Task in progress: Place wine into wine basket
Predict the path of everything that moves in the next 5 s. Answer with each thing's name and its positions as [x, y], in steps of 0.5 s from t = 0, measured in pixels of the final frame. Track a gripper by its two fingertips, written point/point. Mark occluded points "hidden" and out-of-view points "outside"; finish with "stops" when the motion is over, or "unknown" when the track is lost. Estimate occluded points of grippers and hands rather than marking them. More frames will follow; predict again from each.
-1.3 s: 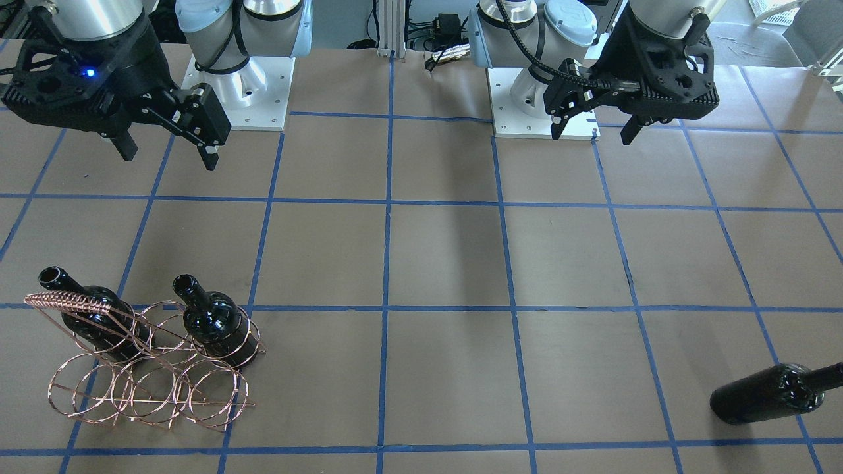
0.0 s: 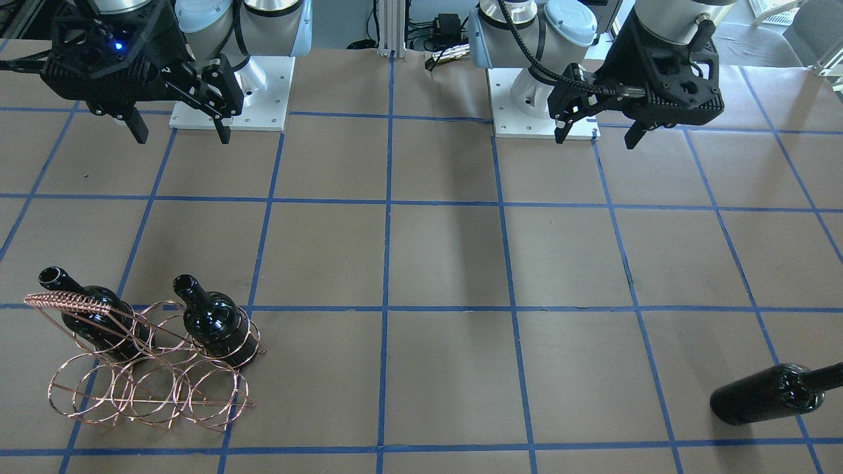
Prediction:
dark wine bottle: [776, 392] [776, 392] [776, 392] [776, 392] [776, 392] [776, 392] [776, 392] [776, 392] [776, 392] [774, 392] [757, 385]
robot's left gripper: [629, 140]/[562, 136] [631, 143]/[565, 139] [660, 144]/[595, 144] [760, 196]/[693, 198] outside/[790, 260] outside/[813, 317] outside/[805, 355] outside/[797, 366] outside/[803, 376] outside/[804, 376] [840, 379]/[818, 379]
robot's right gripper: [235, 141]/[165, 141] [235, 140]/[166, 139] [234, 140]/[165, 139] [229, 137]/[158, 135] [227, 134]/[155, 131] [235, 139]/[166, 136] [232, 129]/[163, 127] [231, 128]/[161, 125] [243, 119]/[175, 118] [249, 112]/[181, 111] [249, 112]/[181, 111]

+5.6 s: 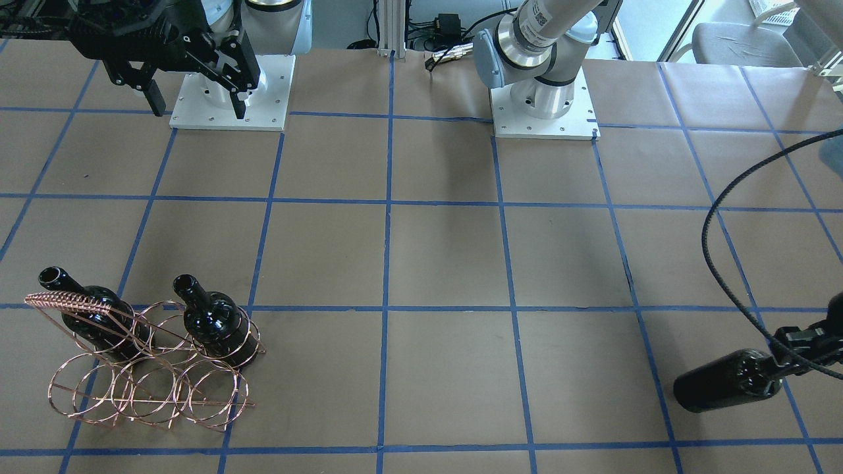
dark wine bottle: [738, 378] [614, 347] [535, 307] [461, 266] stops
robot's left gripper: [792, 364]/[770, 364] [655, 328]/[634, 330] [529, 277]/[509, 277] [485, 248]/[466, 247] [486, 246]/[460, 243] [502, 230]/[444, 225] [573, 219]/[509, 216] [685, 206]/[617, 206] [719, 184]/[649, 187] [721, 173]/[650, 177] [721, 171]/[651, 174]
robot's right gripper: [249, 120]/[181, 118] [250, 127]/[183, 125] [252, 129]/[185, 126] [252, 129]/[186, 126] [252, 129]/[186, 126] [250, 145]/[184, 139] [319, 192]/[258, 181] [420, 205]/[365, 188] [492, 209]/[436, 191] [500, 225]/[444, 215] [489, 223]/[443, 218]

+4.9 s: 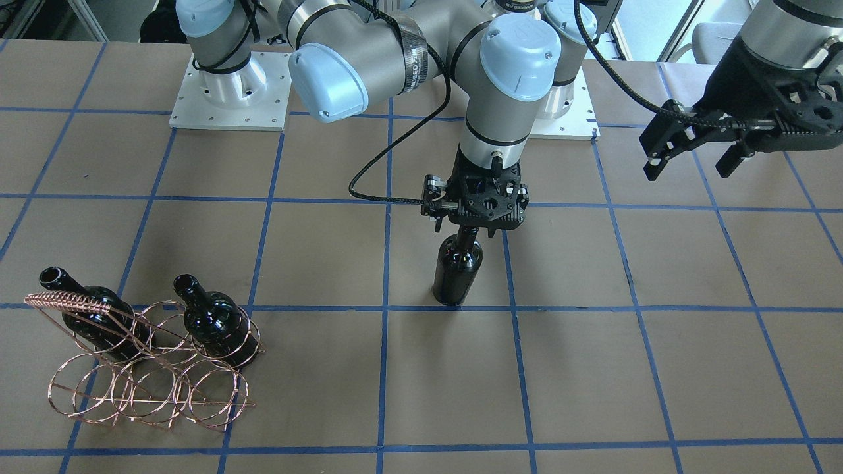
dark wine bottle: [457, 263] [457, 263] [456, 263] [456, 263] [450, 261] [444, 258] [407, 245] [328, 219] [230, 202] [137, 193] [135, 237]
robot's left gripper: [722, 171]/[652, 174] [719, 172]/[650, 175] [712, 175]/[643, 176] [707, 175]/[639, 175] [707, 172]/[640, 173] [705, 171]/[637, 171] [705, 170]/[638, 170] [704, 167]/[636, 168] [703, 166]/[636, 167] [703, 166]/[636, 167] [696, 164]/[629, 164]
robot's right gripper: [493, 223]/[441, 217] [472, 223]/[458, 221] [472, 223]/[459, 222] [481, 228]/[448, 224] [476, 236]/[447, 233] [472, 234]/[453, 233] [423, 222]/[403, 220] [288, 182]/[269, 181] [176, 161]/[154, 162] [108, 202]/[82, 202] [108, 256]/[82, 257]

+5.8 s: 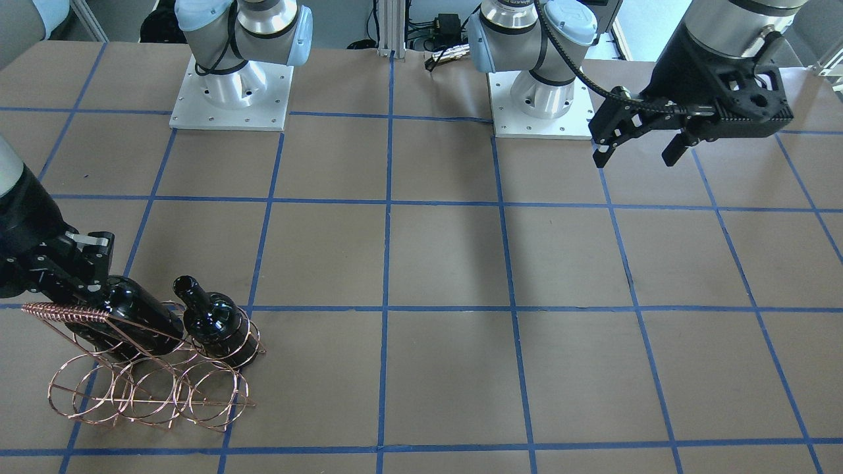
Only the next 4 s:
dark wine bottle: [132, 312] [139, 314] [146, 315] [154, 317] stops
robot's left gripper: [667, 158]/[601, 161] [635, 154]/[568, 153] stops
robot's right gripper: [126, 286]/[101, 288] [150, 304]/[128, 305] [158, 305]/[133, 307] [169, 276]/[111, 280] [171, 191]/[110, 194] [226, 163]/[163, 164] [244, 152]/[178, 152] stops

